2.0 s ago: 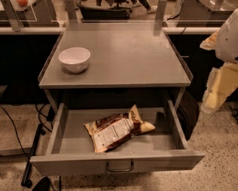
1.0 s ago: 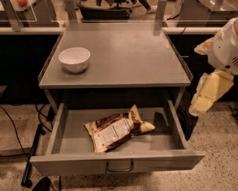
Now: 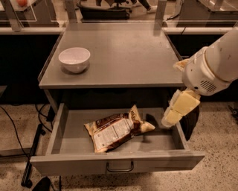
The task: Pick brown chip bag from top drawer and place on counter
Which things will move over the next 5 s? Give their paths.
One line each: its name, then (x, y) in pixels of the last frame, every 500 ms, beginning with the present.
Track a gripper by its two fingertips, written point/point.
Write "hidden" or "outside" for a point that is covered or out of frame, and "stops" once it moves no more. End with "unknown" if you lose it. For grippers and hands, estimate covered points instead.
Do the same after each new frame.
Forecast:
robot gripper: (165, 124)/(174, 66) (153, 120)/(160, 83) (148, 116)/(152, 95) (141, 129)/(148, 93) (133, 130)/(141, 97) (124, 135)/(133, 102) (116, 140)/(126, 107) (110, 144)/(121, 111) (109, 143)/(119, 112) (107, 144)/(119, 113) (111, 143)/(123, 110)

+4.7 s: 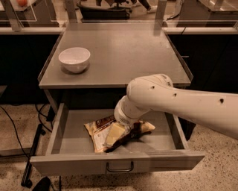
brown chip bag: (116, 129) (116, 129) (116, 129) (116, 129) (116, 129) (117, 129) (117, 128) (119, 127) (121, 127) (123, 126) (125, 125)
robot gripper: (107, 145)/(119, 114) (113, 142)/(125, 108) (120, 141)/(131, 104) (127, 142)/(134, 106) (129, 142)/(133, 111) (130, 139)/(134, 116) (132, 133)/(134, 121) (133, 129)/(134, 123) (135, 128)/(136, 122) (137, 127)/(138, 121) (139, 125)/(140, 119)

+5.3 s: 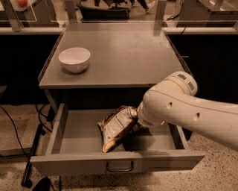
brown chip bag: (127, 124) (130, 122) (132, 119) (135, 114) (139, 104) (143, 86) (147, 62) (148, 33) (147, 34) (145, 37) (145, 43)
robot gripper: (140, 123)/(141, 118) (143, 119)/(144, 114) (145, 113)/(146, 109) (148, 108)/(149, 102) (153, 97)/(154, 92) (158, 78)/(159, 72) (162, 52)/(163, 46) (164, 23)/(165, 17) (162, 26)/(162, 19) (160, 29)/(160, 22) (160, 34)/(160, 27)

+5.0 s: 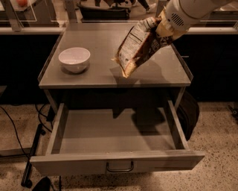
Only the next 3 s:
brown chip bag: (145, 43) (144, 43) (142, 43) (141, 48) (139, 54) (137, 59) (136, 62)
robot gripper: (160, 34)/(160, 27) (158, 34)/(158, 27) (155, 35)/(156, 28) (155, 41)/(156, 34) (154, 49)/(155, 42) (152, 57)/(154, 50) (151, 62)/(153, 56)

